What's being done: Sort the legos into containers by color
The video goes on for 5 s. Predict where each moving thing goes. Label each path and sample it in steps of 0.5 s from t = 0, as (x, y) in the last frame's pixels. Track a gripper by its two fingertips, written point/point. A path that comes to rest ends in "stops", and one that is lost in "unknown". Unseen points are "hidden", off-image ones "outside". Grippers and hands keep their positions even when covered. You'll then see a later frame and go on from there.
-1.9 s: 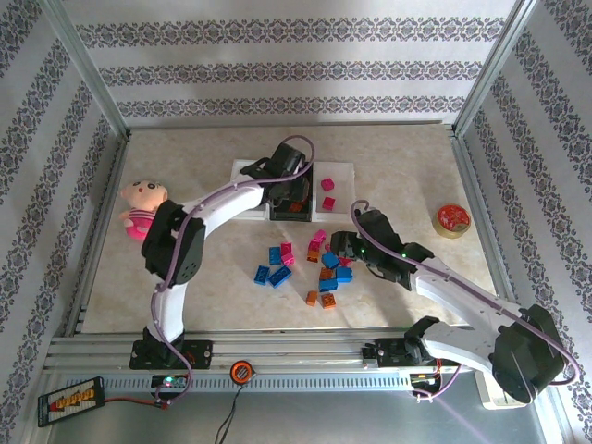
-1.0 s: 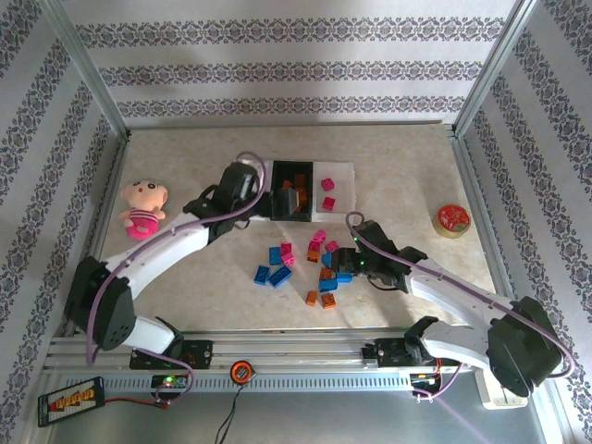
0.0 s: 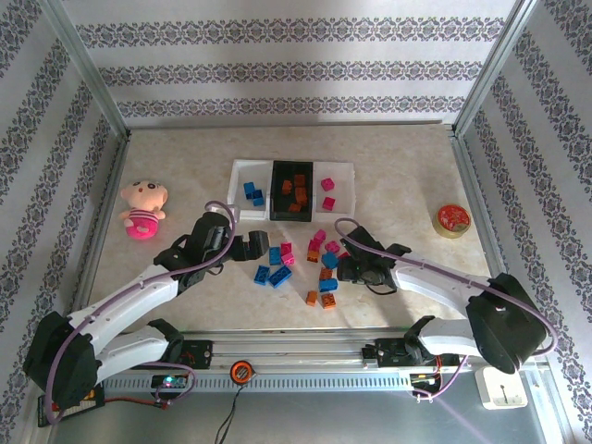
robot's left gripper: (236, 239)/(265, 239) (222, 237)/(252, 236) (213, 250)/(244, 248) (213, 256)/(243, 253) (220, 257)/(249, 256) (252, 258)/(273, 260) (245, 279)/(265, 284) (248, 278)/(267, 284) (254, 272)/(265, 276) (250, 203)/(260, 204) (251, 180)/(262, 179)
robot's right gripper: (344, 272)/(361, 274) (337, 251)/(347, 251) (251, 189)/(260, 187) (240, 177)/(254, 177) (254, 178)/(271, 178) (310, 226)/(327, 227) (320, 226)/(338, 228) (323, 222)/(341, 224) (324, 222)/(342, 224) (326, 226)/(344, 229) (329, 232)/(348, 235)

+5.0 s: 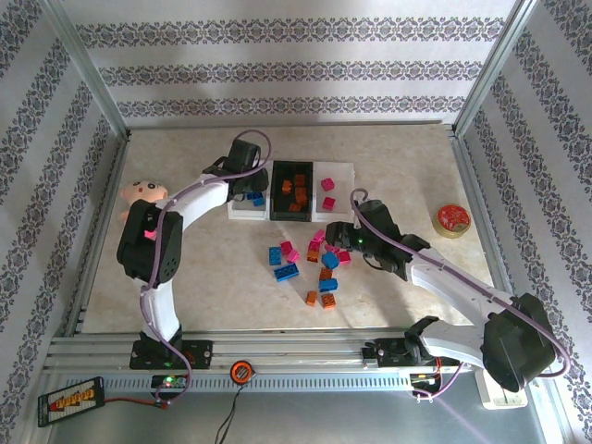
robot's left gripper: (251, 180)/(262, 179) (246, 175)/(271, 172) (235, 224)/(262, 221) (226, 242)/(254, 238) (225, 243)/(253, 239) (224, 244)/(252, 240) (222, 243)/(251, 239) (214, 242)/(243, 238) (209, 252)/(238, 246) (210, 257)/(238, 251) (210, 257)/(238, 251)
robot's right gripper: (329, 232)/(348, 235) (330, 238)/(348, 241) (334, 251)/(352, 252) (326, 263)/(345, 262) (322, 264)/(340, 262) (321, 260)/(334, 259) (323, 260)/(332, 259) (313, 232)/(321, 231) (249, 184)/(257, 183) (246, 174)/(263, 174) (293, 231)/(312, 229)

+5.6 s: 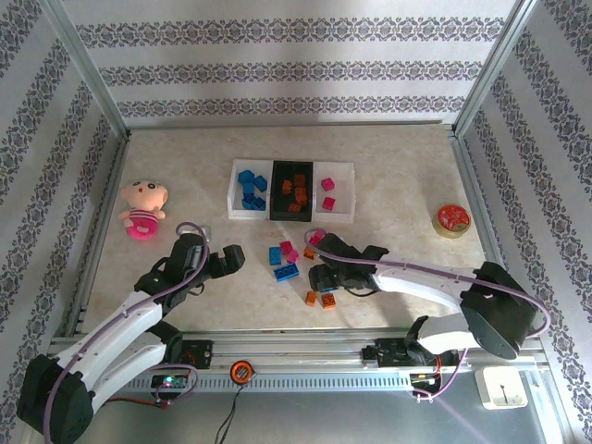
blue lego brick: (327, 285) hidden hidden hidden (261, 192) stops
robot's left gripper: (212, 261)/(240, 254) (212, 262)/(240, 254) (212, 262)/(240, 254) (215, 262)/(243, 255) (219, 263)/(246, 258) (262, 264)/(285, 269) (272, 262)/(295, 274) (280, 267)/(297, 278) (277, 271)/(295, 281) (276, 278)/(291, 287) (276, 277)/(285, 281)
robot's right gripper: (317, 280)/(338, 276) (321, 282)/(338, 280) (306, 251)/(320, 249) (247, 183)/(260, 181) (240, 178)/(259, 176) (285, 193)/(305, 193) (318, 210)/(339, 212) (324, 208)/(344, 211) (328, 209)/(348, 212) (334, 207)/(354, 211) (336, 211)/(357, 215)

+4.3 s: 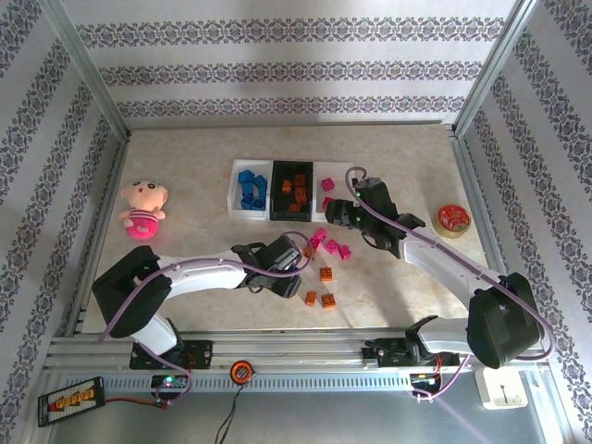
long blue lego brick: hidden (285, 270) hidden hidden hidden hidden (263, 181) stops
robot's left gripper: (277, 277)/(293, 286) (278, 278)/(287, 283) (260, 231)/(269, 233) (248, 182)/(257, 182) (246, 178)/(265, 176) (242, 202)/(271, 200) (227, 229)/(256, 226) (224, 231)/(253, 228) (221, 232)/(250, 229) (221, 241)/(250, 237) (222, 245)/(251, 242)
robot's right gripper: (331, 209)/(352, 212) (336, 209)/(356, 213) (337, 211)/(358, 216) (340, 219)/(360, 223) (333, 239)/(353, 241) (310, 279)/(330, 274) (299, 294)/(317, 285) (304, 299)/(315, 293) (295, 248)/(304, 244) (289, 192)/(297, 191) (289, 193)/(310, 190)

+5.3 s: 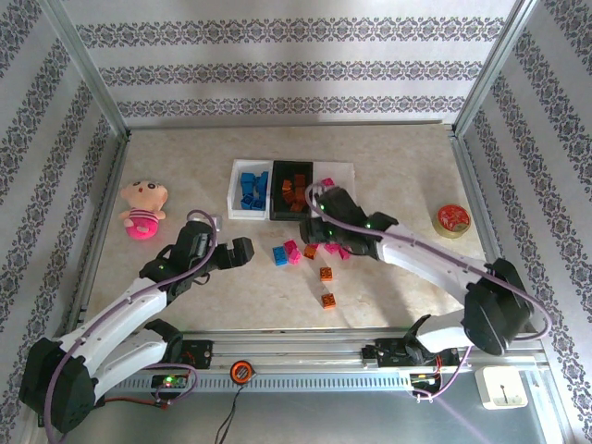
orange lego brick: (326, 274) (326, 274) hidden hidden hidden (285, 206) stops
robot's left gripper: (222, 251)/(250, 246) (222, 255)/(250, 250) (221, 258)/(249, 252) (222, 258)/(250, 252) (222, 259)/(249, 253) (221, 258)/(249, 252) (221, 259)/(249, 253) (222, 261)/(250, 255) (223, 259)/(250, 253) (227, 257)/(254, 251) (241, 244)/(266, 243)
robot's right gripper: (306, 228)/(328, 224) (317, 272)/(337, 269) (323, 272)/(332, 270) (299, 214)/(306, 213) (281, 185)/(290, 184) (282, 185)/(302, 183) (327, 246)/(348, 242) (338, 252)/(353, 250) (342, 249)/(347, 249) (330, 197)/(335, 196) (320, 192)/(338, 192)

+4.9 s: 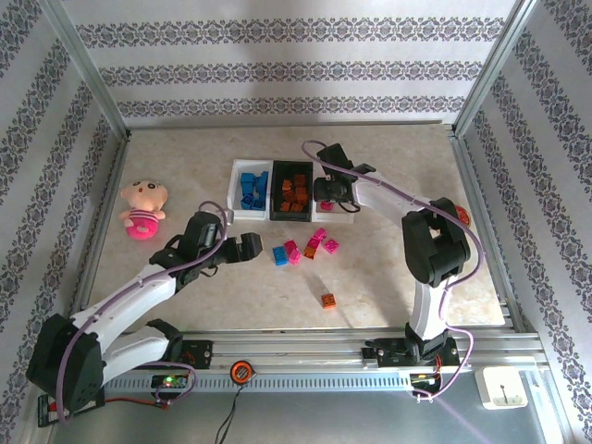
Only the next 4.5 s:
pink lego brick: (294, 256) hidden hidden hidden hidden hidden hidden (337, 194) stops
robot's left gripper: (235, 246)/(260, 243) (281, 248)/(298, 255) (290, 252)/(303, 259) (293, 256)/(298, 260) (307, 242)/(312, 245) (326, 187)/(332, 189) (330, 182)/(348, 184) (287, 207)/(316, 212) (246, 238)/(275, 242) (236, 241)/(266, 243)
robot's right gripper: (321, 193)/(337, 193) (334, 202)/(353, 203) (348, 210)/(367, 213) (351, 208)/(370, 212) (355, 215)/(374, 219) (359, 228)/(377, 232) (352, 237)/(371, 241) (328, 249)/(348, 247) (322, 247)/(341, 242) (329, 248)/(337, 246)

